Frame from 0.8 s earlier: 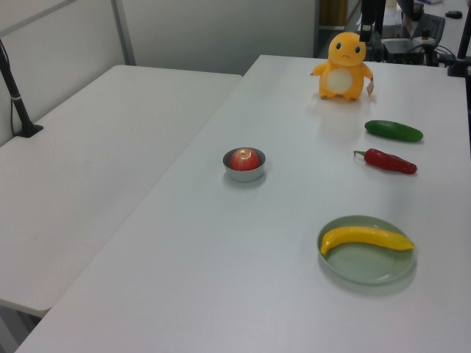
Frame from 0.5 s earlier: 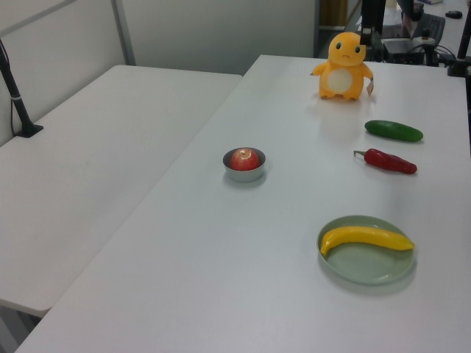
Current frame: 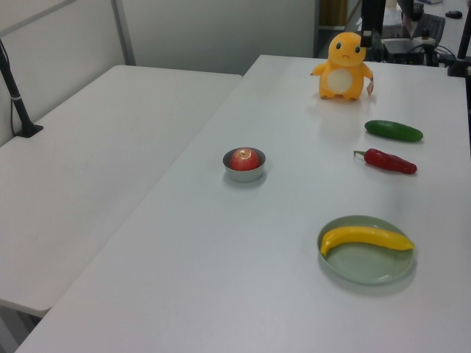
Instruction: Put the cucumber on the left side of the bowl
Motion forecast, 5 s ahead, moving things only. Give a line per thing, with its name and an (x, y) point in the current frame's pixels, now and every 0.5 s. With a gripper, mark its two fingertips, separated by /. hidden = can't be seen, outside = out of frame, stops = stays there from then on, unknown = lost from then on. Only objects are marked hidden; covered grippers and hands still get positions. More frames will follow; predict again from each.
green cucumber: (394, 131) (394, 131) (394, 131) (394, 131) (394, 131) (394, 131) (394, 131) (393, 130) (391, 127) (361, 103) (321, 95)
gripper: (365, 37)/(365, 47) (368, 47)/(373, 59) (388, 66)/(395, 79) (414, 81)/(416, 93) (417, 89)/(414, 102) (401, 101)/(400, 114) (394, 118)/(392, 130) (392, 124)/(391, 135) (390, 126)/(389, 133) (363, 100)/(362, 105) (322, 90)/(321, 96)

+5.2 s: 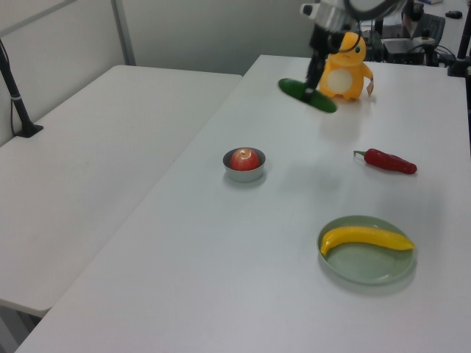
green cucumber: (308, 96) (261, 123) (238, 142) (236, 160) (238, 164) (240, 163) (248, 183) (248, 194) stops
gripper: (306, 94)/(306, 100) (261, 120)/(259, 127) (234, 141)/(231, 148) (235, 157)/(233, 166) (237, 161)/(235, 170) (238, 157)/(236, 167) (236, 143)/(231, 160) (234, 117)/(229, 134) (283, 70)/(281, 83) (349, 63)/(344, 72) (370, 56)/(361, 67)

